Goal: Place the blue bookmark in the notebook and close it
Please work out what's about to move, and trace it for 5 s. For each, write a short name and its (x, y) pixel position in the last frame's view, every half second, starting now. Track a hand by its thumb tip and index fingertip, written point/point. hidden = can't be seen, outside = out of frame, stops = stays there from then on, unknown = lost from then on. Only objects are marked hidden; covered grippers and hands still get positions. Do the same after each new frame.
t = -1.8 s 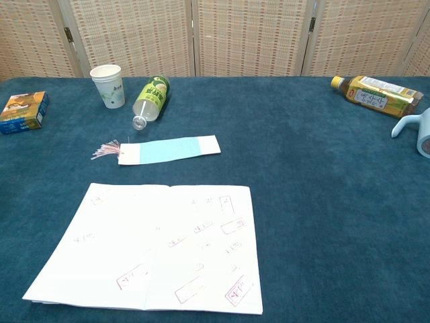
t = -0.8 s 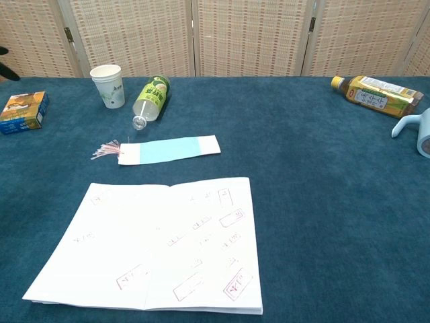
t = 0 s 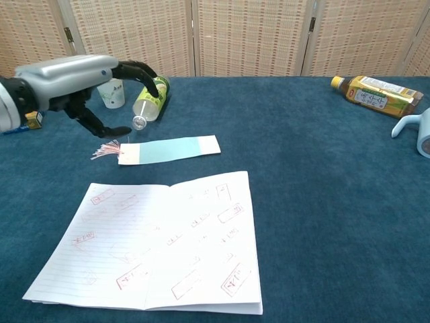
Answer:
blue bookmark with pink tassel: (169, 150) (169, 150) (169, 150) (169, 150) (169, 150) (176, 157) (181, 161) (180, 160) (180, 160) (182, 155) (188, 138)
left robot hand: (131, 129)/(158, 96) (160, 148)/(180, 123) (165, 149)/(181, 124) (164, 157)/(177, 130) (165, 162)/(177, 135) (173, 168)/(186, 143) (174, 176)/(196, 141) (172, 175)/(191, 146) (172, 174)/(189, 148) (175, 168)/(192, 145) (180, 152)/(202, 130)

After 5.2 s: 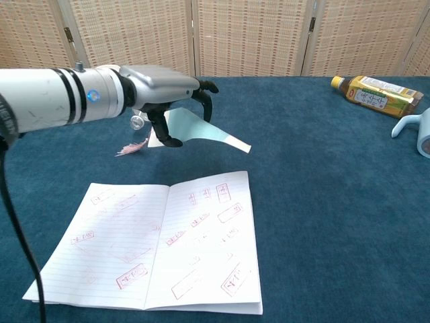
blue bookmark with pink tassel: (191, 129) (190, 182) (201, 242) (210, 245) (201, 244) (198, 243) (198, 243) (198, 243) (198, 243) (196, 244) (185, 247)
left robot hand: (182, 144)/(207, 122) (166, 186)/(208, 168) (178, 240)/(225, 229) (184, 243)/(239, 233) (167, 238)/(219, 229) (149, 235)/(202, 224) (138, 239)/(194, 224) (178, 245)/(228, 236) (209, 249)/(251, 243) (207, 250)/(242, 246) (191, 255)/(223, 254)

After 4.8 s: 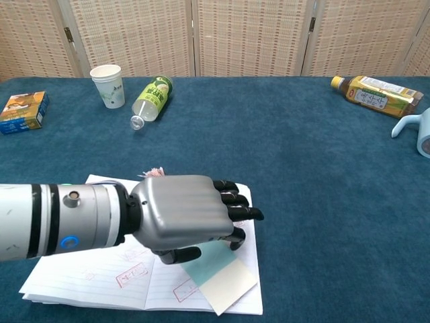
blue bookmark with pink tassel: (192, 246) (175, 250) (165, 250) (165, 250) (165, 250) (165, 250) (165, 250) (165, 250) (166, 250) stops
left robot hand: (201, 252)/(233, 250) (177, 260)/(208, 260) (162, 251)/(194, 249) (133, 239)/(164, 236) (109, 227)/(137, 223) (103, 221)/(129, 217) (104, 224)/(124, 223) (126, 222)/(136, 225) (136, 220)/(176, 199) (131, 229)/(190, 190) (135, 230)/(195, 187)

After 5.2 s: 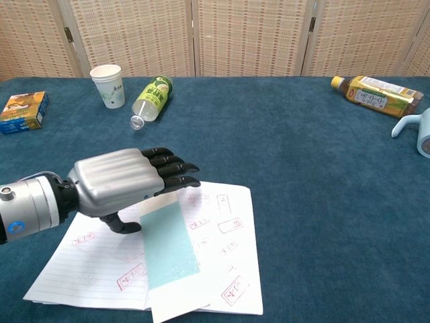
blue bookmark with pink tassel: (171, 250) (175, 249) (178, 250) (179, 250) (179, 250) (183, 258) (184, 254) (184, 250) (182, 245) stops
left robot hand: (141, 227)/(200, 185) (159, 219)/(218, 174) (165, 217)/(227, 169) (154, 262)/(227, 212) (135, 273)/(198, 241) (123, 302)/(189, 269) (129, 288)/(189, 254) (129, 272)/(183, 239) (128, 259)/(181, 225) (134, 271)/(199, 227) (173, 312)/(254, 262)

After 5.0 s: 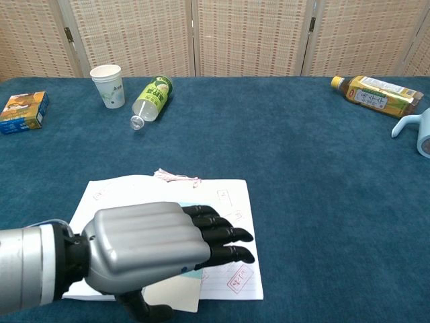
blue bookmark with pink tassel: (181, 244) (181, 244) (182, 243) (184, 239) (184, 235) stops
left robot hand: (173, 312)/(254, 262) (180, 313)/(255, 267) (186, 316)/(260, 269) (192, 310)/(264, 261) (189, 306)/(261, 256) (206, 266)/(251, 219) (240, 182)/(255, 180) (184, 196)/(223, 172) (96, 228)/(158, 177) (34, 254)/(104, 194) (18, 281)/(88, 219)

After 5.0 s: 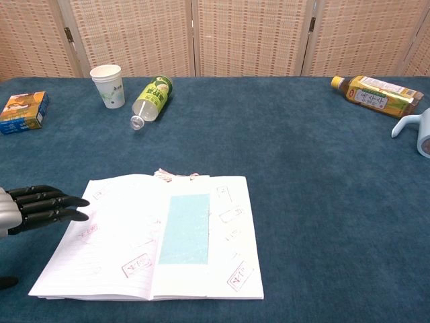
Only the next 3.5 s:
blue bookmark with pink tassel: (184, 235) (184, 235) (196, 230) (209, 222) (220, 214) (221, 213) hidden (221, 213)
notebook with yellow and white cover: (157, 241) (157, 241) (163, 238) (177, 229) (198, 216) (231, 210) (241, 210) (241, 213)
left robot hand: (18, 281)/(88, 219) (38, 281)/(99, 227) (54, 287)/(130, 223) (80, 272)/(141, 229) (120, 239)/(155, 219) (189, 190)/(221, 173) (211, 171)/(251, 135) (122, 137)/(148, 94)

